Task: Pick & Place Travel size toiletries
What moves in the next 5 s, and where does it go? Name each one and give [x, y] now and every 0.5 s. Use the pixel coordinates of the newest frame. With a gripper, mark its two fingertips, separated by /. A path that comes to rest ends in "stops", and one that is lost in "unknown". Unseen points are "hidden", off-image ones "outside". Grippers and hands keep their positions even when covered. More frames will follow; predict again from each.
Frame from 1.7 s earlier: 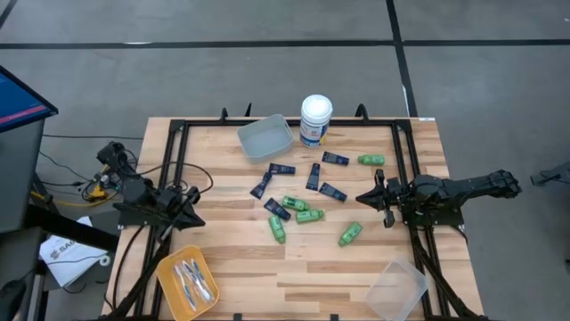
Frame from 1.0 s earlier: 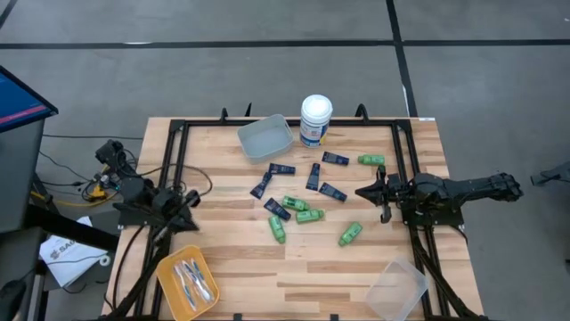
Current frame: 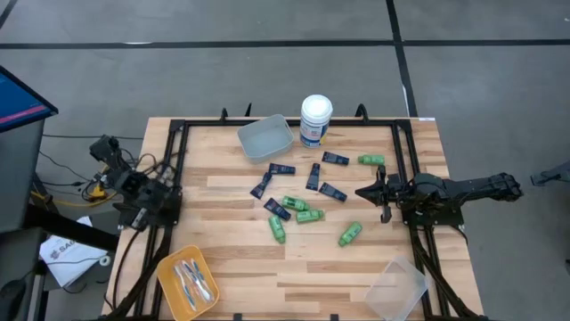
dark blue tube: [261, 185] [261, 185] [261, 185] [261, 185] [261, 185] hidden hidden hidden hidden [258, 146] [252, 129]
robot's left gripper: [162, 195]/[162, 195] [167, 175]/[167, 175] [205, 165]/[205, 165] [239, 173]/[239, 173] [270, 162]/[271, 163] [276, 167]/[282, 175] [267, 174]/[276, 183] [263, 182]/[272, 190] [264, 187]/[267, 189] [261, 145]/[263, 146] [255, 129]/[257, 129]

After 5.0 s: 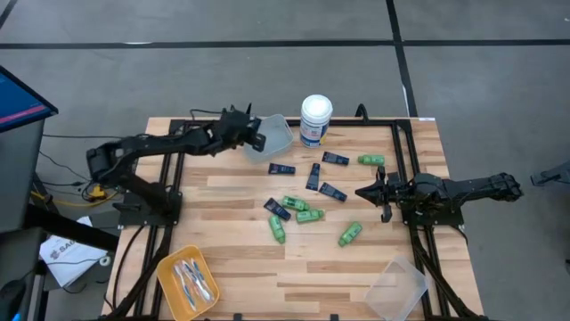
dark blue tube: [252, 129] [257, 135] [261, 141] [265, 145] hidden hidden hidden [265, 145] stops
robot's left gripper: [255, 129]/[257, 129] [258, 140]/[260, 141] [259, 141]/[263, 144] [273, 136]/[280, 146] [289, 150]/[293, 162] [295, 161]/[298, 172] [293, 167]/[296, 177] [291, 173]/[294, 182] [290, 166]/[298, 173] [276, 168]/[285, 171] [273, 173]/[284, 176]

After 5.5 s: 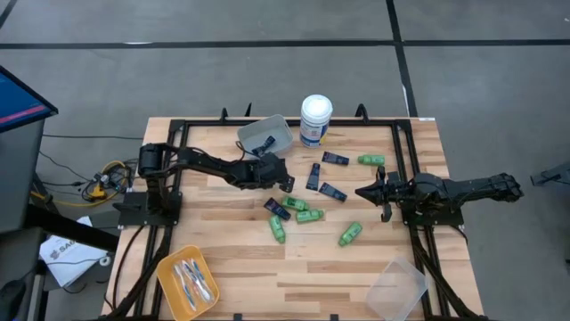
robot's left gripper: [274, 174]/[287, 178] [275, 175]/[287, 178] [275, 180]/[286, 183] [278, 183]/[283, 185] [290, 196]/[290, 196] [288, 161]/[291, 166] [283, 160]/[291, 172] [275, 173]/[284, 181] [277, 199]/[285, 206] [279, 161]/[289, 170] [285, 174]/[293, 182]

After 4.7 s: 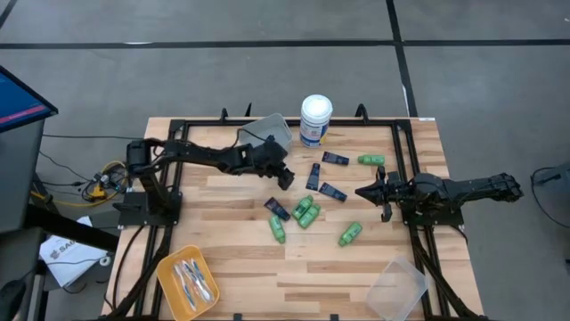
robot's left gripper: [285, 165]/[294, 173] [282, 181]/[290, 188] [278, 176]/[286, 186] [276, 163]/[284, 177] [274, 170]/[281, 184] [274, 178]/[280, 189] [274, 179]/[278, 183] [282, 169]/[288, 177] [285, 166]/[291, 176] [279, 189]/[285, 197] [275, 164]/[283, 173]

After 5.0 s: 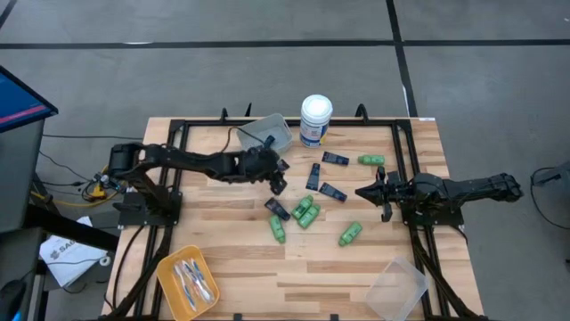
dark blue tube: [278, 169] [278, 169] [278, 169] [278, 169] [278, 169] [278, 169] [287, 177] [265, 119] [260, 128] [260, 134] [260, 140]
robot's left gripper: [275, 164]/[283, 173] [270, 164]/[282, 175] [265, 169]/[276, 179] [263, 174]/[273, 183] [265, 171]/[274, 179] [268, 174]/[273, 177] [275, 182]/[280, 186] [256, 130]/[261, 133] [248, 133]/[254, 137] [251, 140]/[258, 146] [272, 179]/[275, 195]

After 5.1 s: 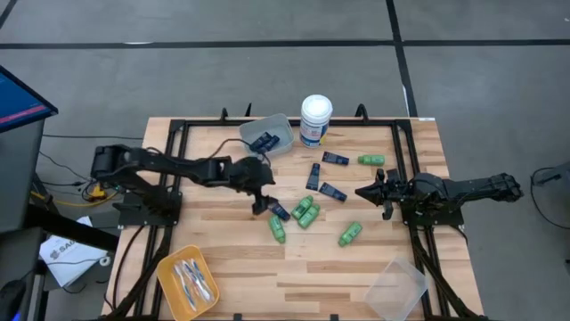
dark blue tube: [277, 210] [277, 210] [277, 210] [278, 209] [280, 209] [282, 200] [284, 186] [265, 130] [264, 136] [260, 137] [256, 138]
robot's left gripper: [275, 183]/[278, 199] [281, 194]/[280, 210] [277, 198]/[275, 214] [275, 197]/[272, 213] [279, 202]/[276, 217] [278, 205]/[276, 214] [282, 183]/[283, 191] [261, 129]/[267, 135] [260, 135]/[266, 140] [260, 137]/[266, 142] [257, 125]/[268, 133]

